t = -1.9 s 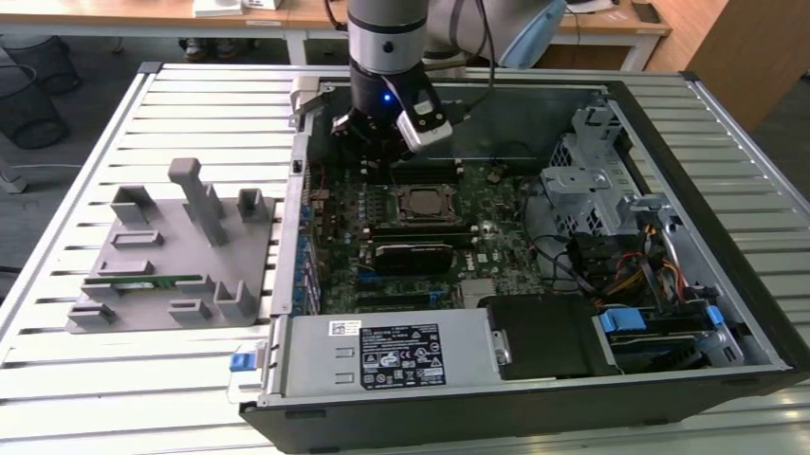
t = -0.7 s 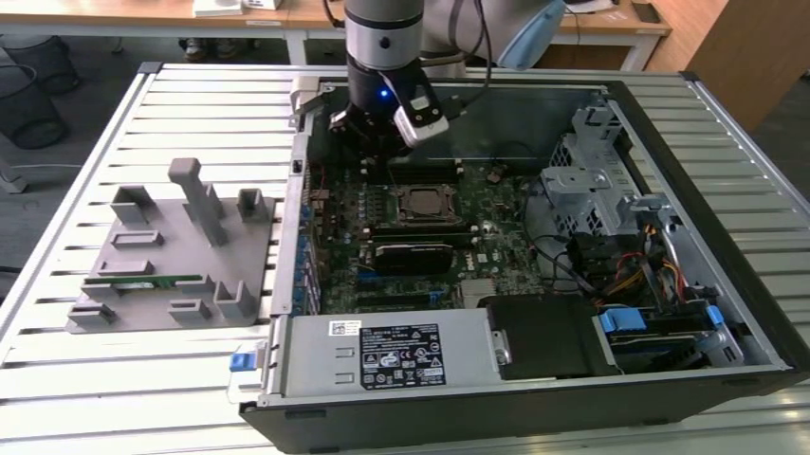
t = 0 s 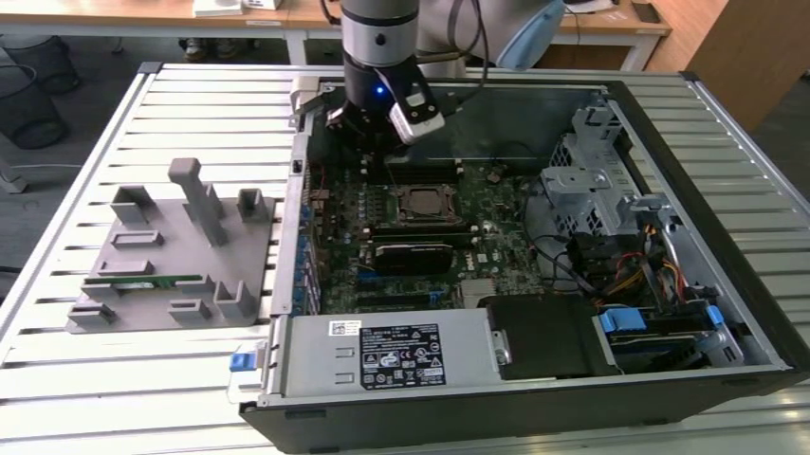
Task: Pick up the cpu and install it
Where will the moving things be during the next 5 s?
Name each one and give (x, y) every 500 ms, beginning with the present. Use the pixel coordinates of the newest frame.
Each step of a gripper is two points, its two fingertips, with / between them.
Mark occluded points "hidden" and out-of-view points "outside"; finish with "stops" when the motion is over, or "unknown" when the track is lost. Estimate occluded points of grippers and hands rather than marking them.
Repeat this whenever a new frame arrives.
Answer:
metal CPU socket lever: (390, 177) (390, 176) (390, 176) (390, 176) (390, 176) (393, 175) (399, 174) (411, 176) (419, 177) stops
gripper: (379, 175)/(378, 175) (377, 172)/(376, 172) (375, 169)/(374, 169) (374, 166)/(374, 166) (377, 165)/(376, 165) (383, 165)/(383, 165) (393, 166)/(392, 166) stops

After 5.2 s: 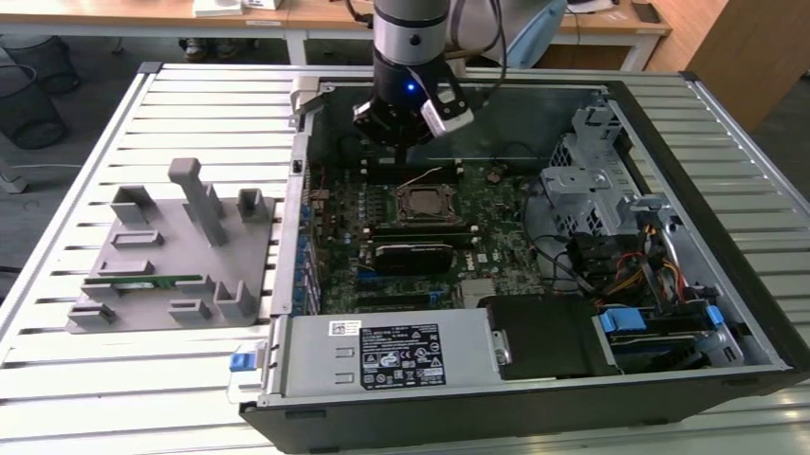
gripper: (399, 166)/(399, 166) (402, 168)/(402, 168) (406, 169)/(406, 169) (410, 170)/(409, 170) (414, 171)/(413, 171) (417, 172)/(417, 172) (419, 172)/(419, 172) stops

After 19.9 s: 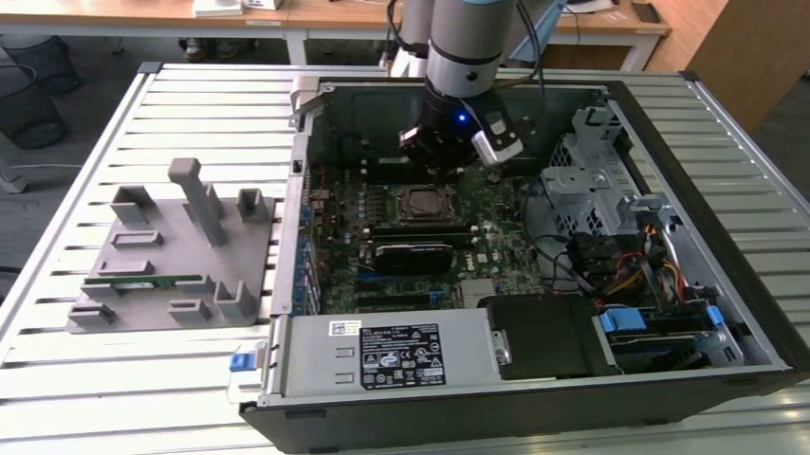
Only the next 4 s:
gripper: (437, 186)/(437, 186) (438, 192)/(438, 192) (439, 198)/(439, 198) (440, 196)/(439, 196) (440, 193)/(440, 193) (441, 197)/(441, 197) (442, 205)/(442, 205) (441, 211)/(441, 211) (435, 214)/(434, 214)

